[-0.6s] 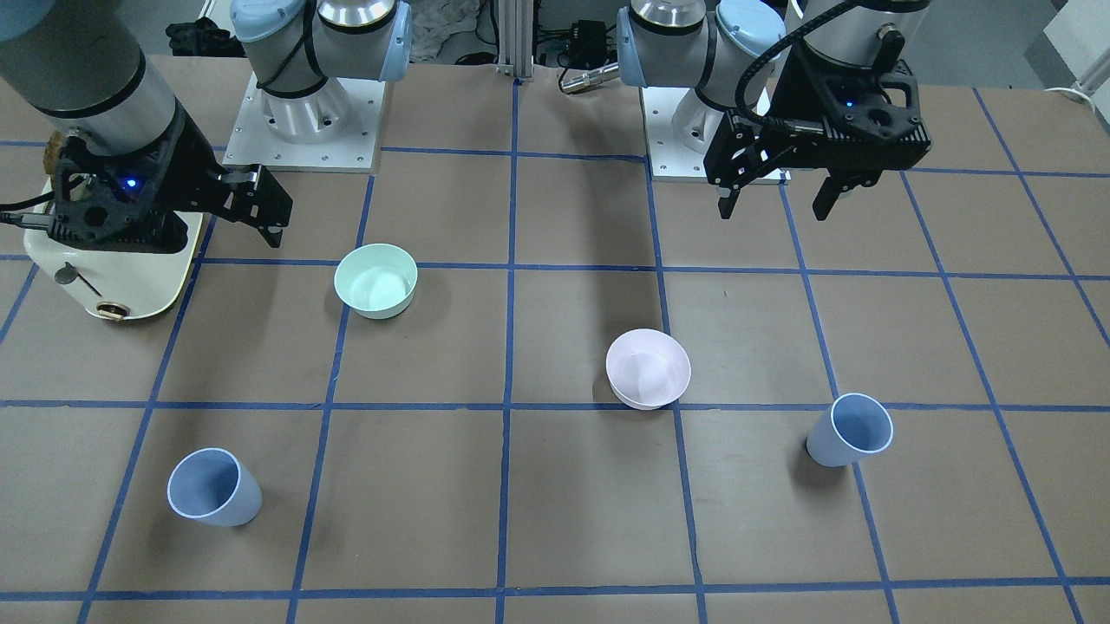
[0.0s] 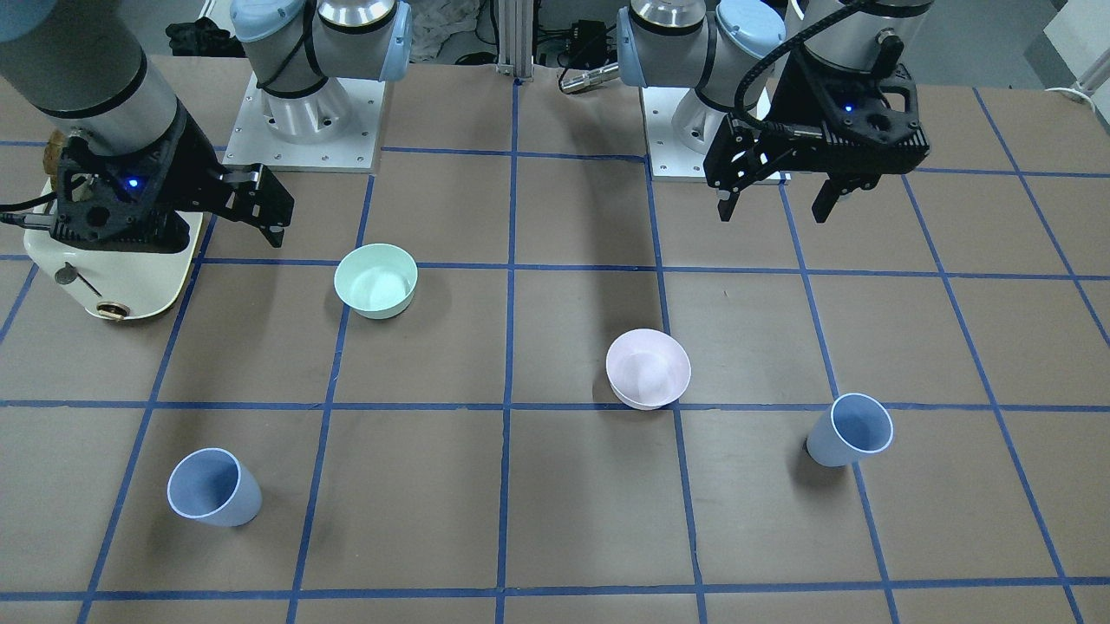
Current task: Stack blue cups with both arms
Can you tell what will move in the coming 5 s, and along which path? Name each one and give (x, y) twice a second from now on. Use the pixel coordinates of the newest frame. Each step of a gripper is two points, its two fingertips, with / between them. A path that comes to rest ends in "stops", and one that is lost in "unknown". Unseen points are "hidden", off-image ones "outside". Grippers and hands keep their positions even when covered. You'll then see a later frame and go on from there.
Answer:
blue cup: (850, 430) (850, 430) (850, 430) (843, 432) (798, 448) (753, 465) (689, 442) (611, 390) (532, 339) (508, 322) (508, 322)
blue cup: (213, 487) (213, 487) (213, 487) (213, 487) (213, 487) (213, 487) (215, 469) (218, 438) (221, 406) (285, 371) (390, 309)
robot's left gripper: (811, 219)/(725, 218) (813, 281)/(732, 278) (868, 392)/(793, 390) (850, 410)/(798, 409) (825, 419)/(822, 419) (784, 443)/(780, 443) (583, 422)/(580, 421) (481, 342)/(478, 342) (487, 308)/(484, 308) (526, 313)/(480, 307) (645, 300)/(566, 289)
robot's right gripper: (278, 241)/(190, 238) (277, 242)/(190, 239) (264, 285)/(176, 282) (206, 392)/(119, 386) (180, 468)/(99, 463) (199, 483)/(123, 478) (200, 483)/(156, 480) (184, 467)/(180, 467) (179, 412)/(175, 412) (252, 370)/(247, 370) (360, 302)/(356, 301)

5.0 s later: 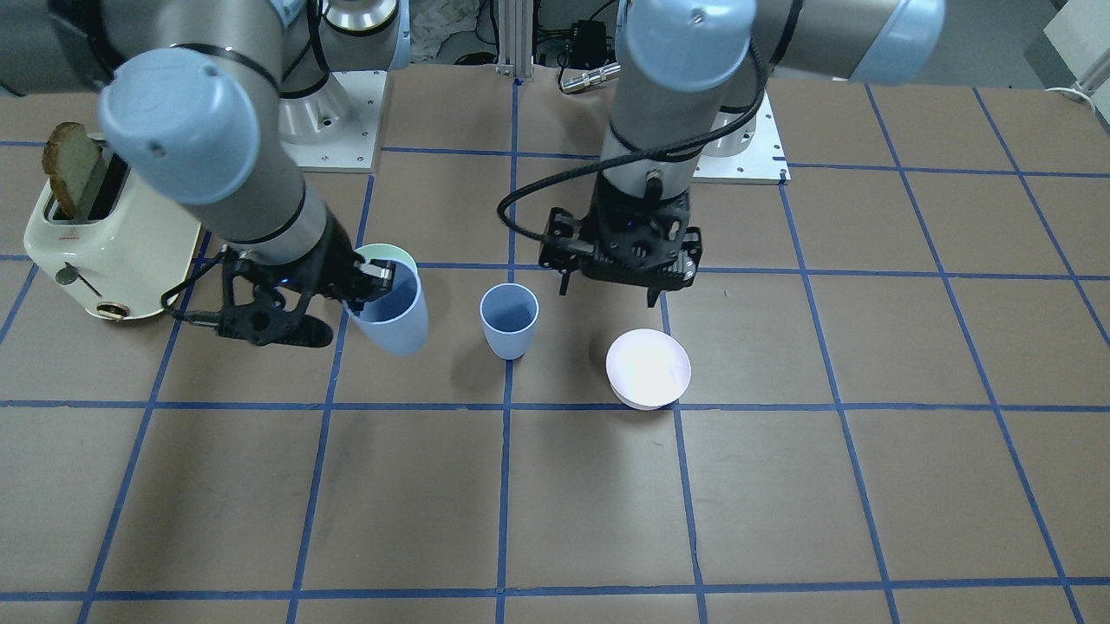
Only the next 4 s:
blue cup: (390, 309) (442, 294) (493, 280) (506, 284) (503, 295) stops
robot's left gripper: (645, 300)/(566, 289) (744, 255)/(663, 246) (774, 247)/(691, 241) stops
robot's right gripper: (360, 302)/(356, 301) (466, 259)/(461, 258) (478, 263)/(473, 262) (479, 267)/(473, 267) (498, 278)/(455, 273) (445, 318)/(369, 309) (355, 301)/(273, 289) (309, 251)/(223, 243) (293, 237)/(207, 231)

